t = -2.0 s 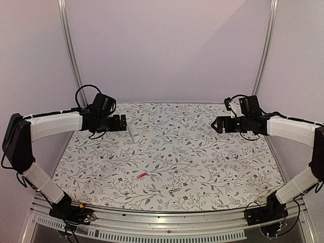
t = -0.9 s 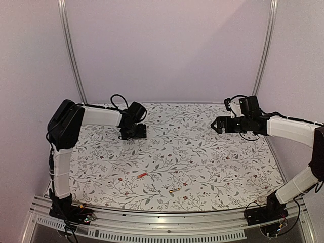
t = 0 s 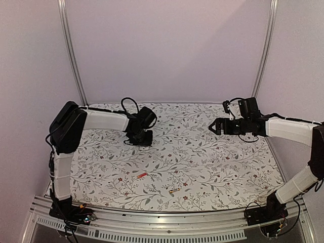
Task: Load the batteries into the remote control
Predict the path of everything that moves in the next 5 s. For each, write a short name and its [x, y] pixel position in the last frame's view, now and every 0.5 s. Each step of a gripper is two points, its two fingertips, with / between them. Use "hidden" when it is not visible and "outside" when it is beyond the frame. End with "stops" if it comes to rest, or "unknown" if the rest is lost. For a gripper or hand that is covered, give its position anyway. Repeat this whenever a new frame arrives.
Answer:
white remote control: [146, 141] [158, 144] [170, 142] [174, 141] [175, 140] [184, 140] [182, 149] [183, 151] [183, 151] [184, 130] [173, 106]
robot's left gripper: [142, 143]/[149, 143] [156, 144]/[164, 145] [171, 143]/[178, 144] [174, 141]/[181, 142] [170, 141]/[182, 143] [157, 119]/[168, 123] [167, 126]/[172, 131] [176, 138]/[178, 142] [179, 139]/[179, 140] [175, 120]/[175, 121] [160, 97]/[160, 97]
robot's right gripper: [209, 128]/[224, 128] [200, 131]/[212, 137] [184, 131]/[193, 139] [175, 133]/[180, 138] [173, 134]/[175, 137] [179, 138]/[181, 139] [175, 152]/[176, 150] [175, 155]/[176, 154] [176, 157]/[176, 154] [192, 123]/[196, 120] [198, 101]/[204, 101]

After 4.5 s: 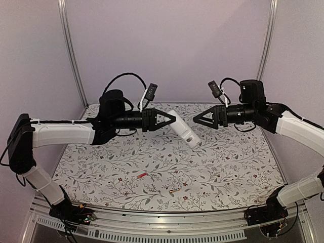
white remote control: [184, 129] [172, 105] [170, 95] [171, 96] [171, 100] [182, 113] [183, 137] [183, 141] [184, 142] [182, 122] [182, 115]
white battery cover: hidden hidden hidden hidden hidden [174, 116] [176, 141] [177, 146] [178, 147] [179, 129] [180, 123]
robot's left gripper: [174, 118]/[175, 119] [159, 96]/[159, 96] [155, 91]/[155, 90] [157, 94]/[157, 93] [154, 99]/[155, 98] [150, 99]/[154, 104] [167, 130]/[169, 137] [176, 147]/[176, 151] [179, 147]/[179, 149] [178, 129]/[178, 130] [181, 123]/[181, 123]
robot's right gripper: [193, 120]/[198, 118] [198, 100]/[204, 100] [183, 99]/[183, 101] [177, 94]/[176, 96] [178, 96]/[177, 97] [187, 109]/[187, 109] [185, 132]/[186, 132] [184, 138]/[184, 138] [185, 134]/[185, 133] [188, 114]/[187, 115] [182, 104]/[182, 106]

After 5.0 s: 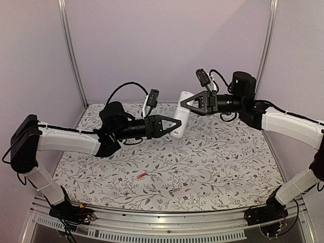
white remote control: [182, 115] [182, 120] [182, 139] [181, 143] [179, 147] [178, 148] [177, 150] [177, 150] [178, 149] [178, 145] [179, 143]
white battery cover: [180, 123] [180, 127] [181, 145] hidden hidden hidden hidden hidden hidden [176, 149] [176, 148]
robot's left gripper: [181, 122]/[181, 123] [168, 114]/[173, 119] [168, 144]/[171, 161] [173, 149]/[173, 163] [176, 152]/[176, 165] [176, 151]/[176, 162] [175, 150]/[175, 160] [174, 151]/[174, 161] [173, 152]/[173, 164] [165, 133]/[173, 150] [168, 142]/[178, 151]
robot's right gripper: [182, 104]/[181, 105] [182, 110]/[182, 111] [179, 130]/[180, 132] [175, 137]/[176, 139] [175, 138]/[176, 140] [174, 139]/[175, 141] [173, 142]/[174, 144] [174, 142]/[175, 144] [175, 139]/[176, 142] [177, 136]/[178, 139] [177, 134]/[179, 136]

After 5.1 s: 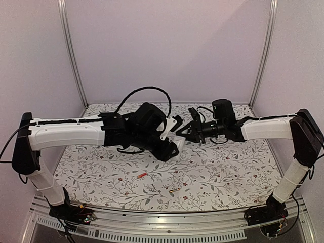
white remote control: [179, 143] [180, 141] [181, 141] [191, 119] [200, 97] [201, 104] [203, 112] [204, 124] [205, 132] [205, 137] [204, 138]
robot's left gripper: [168, 145]/[178, 153] [170, 148]/[176, 153] [169, 148]/[174, 151] [152, 139]/[156, 141] [137, 147]/[141, 148] [138, 149]/[142, 150] [134, 149]/[145, 152] [130, 144]/[142, 148] [138, 168]/[144, 174] [139, 170]/[144, 175] [141, 171]/[144, 175]
robot's right gripper: [177, 134]/[179, 136] [178, 132]/[179, 134] [180, 131]/[181, 133] [199, 117]/[200, 120] [204, 83]/[204, 87] [206, 81]/[206, 85] [205, 102]/[205, 105] [204, 113]/[205, 115] [205, 123]/[205, 124] [204, 127]/[205, 129] [204, 129]/[205, 131]

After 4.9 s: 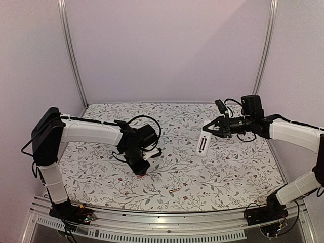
white remote control: [205, 138] [204, 140] [200, 137] [189, 130] [183, 128] [183, 126] [183, 127] [184, 128] [184, 127] [184, 126] [184, 124]
red battery: [142, 175] hidden hidden [170, 121] [180, 129] [181, 127] [182, 128] [181, 130] [181, 131] [181, 129] [181, 128]
robot's left gripper: [141, 171]/[144, 175] [142, 174]/[143, 175] [153, 149]/[154, 150] [172, 117]/[173, 118] [181, 128]/[182, 128] [183, 125]/[184, 126] [183, 126]/[184, 127] [182, 129]/[183, 129] [180, 130]/[183, 132] [179, 129]/[186, 133] [176, 125]/[185, 131]
robot's right gripper: [204, 129]/[205, 130] [203, 131]/[204, 132] [200, 128]/[201, 129] [189, 120]/[189, 122] [185, 118]/[185, 120] [184, 117]/[184, 118] [184, 117]/[184, 119] [184, 118]/[185, 120] [185, 118]/[185, 119] stops

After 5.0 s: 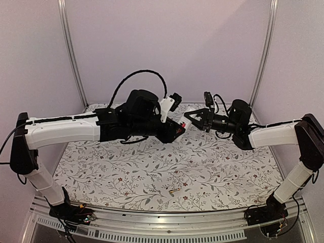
white remote control: [184, 124] [185, 120] [185, 114] [184, 112] [183, 113] stops
red battery: [181, 128] [182, 124] [182, 119] [182, 116] [179, 118] [178, 118] stops
robot's left gripper: [175, 125]/[184, 130] [158, 119]/[177, 127] [164, 120]/[179, 116] [172, 125]/[185, 119] [175, 123]/[184, 115] [175, 122]/[183, 114] [175, 122]/[183, 114] [175, 122]/[182, 115] [177, 119]/[183, 113] stops
robot's right gripper: [185, 115]/[185, 117] [186, 113]/[186, 115] [188, 104]/[188, 105] [187, 104]/[186, 106] [185, 105]/[185, 107] [184, 105]/[184, 106] [183, 106]/[183, 106] [184, 105]/[184, 106] [185, 103]/[184, 104] stops

